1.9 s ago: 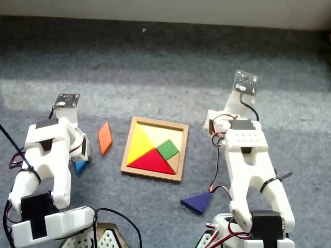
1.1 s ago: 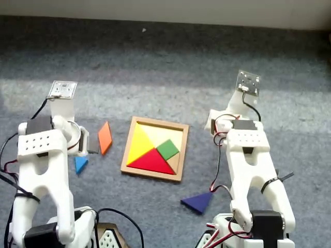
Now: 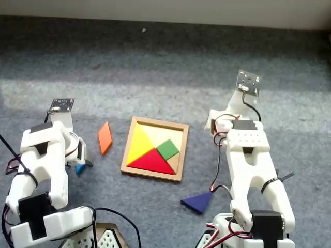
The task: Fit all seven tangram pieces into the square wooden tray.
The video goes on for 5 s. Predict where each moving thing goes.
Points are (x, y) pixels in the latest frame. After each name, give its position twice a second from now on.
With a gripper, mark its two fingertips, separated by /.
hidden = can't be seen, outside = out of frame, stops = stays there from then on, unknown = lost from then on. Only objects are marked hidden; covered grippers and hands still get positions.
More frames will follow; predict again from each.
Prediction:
small blue triangle: (80, 163) (76, 163) (83, 161) hidden hidden hidden hidden hidden (157, 143) stops
left gripper: (67, 164)/(93, 165) (67, 163)/(85, 163) (77, 160)/(93, 162) (96, 151)/(111, 155) (115, 143)/(130, 148) (127, 134)/(140, 144) (138, 126)/(147, 137) (150, 128)/(152, 142) (154, 135)/(152, 152) (154, 137)/(152, 157) (153, 133)/(153, 152)
right gripper: (205, 129)/(227, 136) (205, 129)/(227, 136) (205, 129)/(227, 136) (215, 128)/(236, 136) (224, 127)/(245, 136) (225, 127)/(245, 137) (228, 127)/(247, 137) stops

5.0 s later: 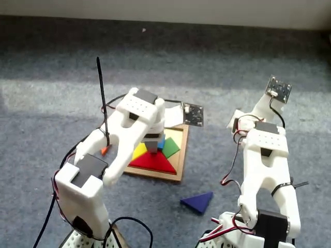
small blue triangle: (158, 141) (158, 137) (157, 135) (157, 134) (157, 134) (156, 137) (157, 139) stops
left gripper: (153, 133)/(153, 152) (151, 130)/(152, 147) (152, 125)/(153, 137) (151, 119)/(156, 127) (151, 126)/(154, 132) (149, 130)/(152, 137) (151, 134)/(153, 141) (147, 131)/(151, 138) (105, 122)/(124, 128) (93, 136)/(120, 140) (91, 138)/(119, 141)

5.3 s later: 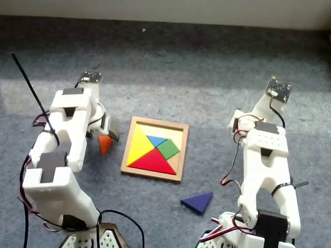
orange parallelogram: (105, 138) (102, 139) hidden hidden hidden hidden (165, 132) (164, 133) (158, 131) (152, 130) (152, 129)
left gripper: (89, 136)/(117, 139) (93, 135)/(111, 138) (106, 125)/(121, 130) (119, 114)/(131, 122) (132, 116)/(141, 125) (145, 121)/(150, 132) (156, 126)/(160, 138) (158, 130)/(165, 139) (151, 128)/(158, 135) (133, 129)/(143, 134) (108, 134)/(126, 137)

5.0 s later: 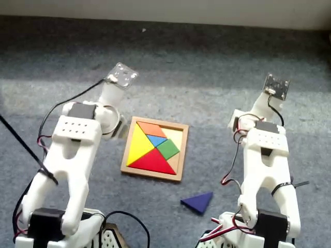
purple triangle: (199, 203) (199, 203) (199, 203) (199, 203) hidden hidden (208, 199) (221, 169) (225, 148) hidden hidden
left gripper: (108, 134)/(126, 137) (88, 156)/(107, 156) (86, 155)/(106, 155) stops
right gripper: (229, 127)/(248, 136) (221, 138)/(250, 135) (203, 171)/(229, 164) (185, 203)/(208, 192) (184, 208)/(206, 197) (188, 208)/(208, 198) (199, 201)/(216, 192) (212, 171)/(229, 164) (215, 154)/(232, 147) (211, 159)/(229, 153) (210, 158)/(227, 152)

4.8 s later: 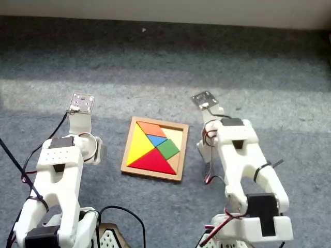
right gripper: (207, 163)/(224, 157) (215, 150)/(231, 145) (217, 145)/(233, 139) (195, 152)/(211, 145) (174, 160)/(190, 152) (170, 161)/(185, 153) (170, 161)/(185, 152) (172, 157)/(187, 149) (175, 153)/(190, 145) (176, 150)/(191, 142) (172, 147)/(189, 139)

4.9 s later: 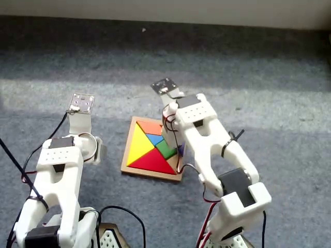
purple triangle: (179, 143) (179, 144) (179, 143) (177, 140) (173, 137) (173, 136) (173, 137) (171, 138) (173, 135) stops
right gripper: (172, 149)/(188, 141) (175, 141)/(192, 134) (180, 151)/(195, 144) (176, 156)/(190, 149) (167, 145)/(185, 138) (177, 131)/(199, 131) (183, 136)/(204, 136) (184, 145)/(203, 140) (180, 144)/(198, 137) (176, 141)/(200, 139) (174, 147)/(198, 145)

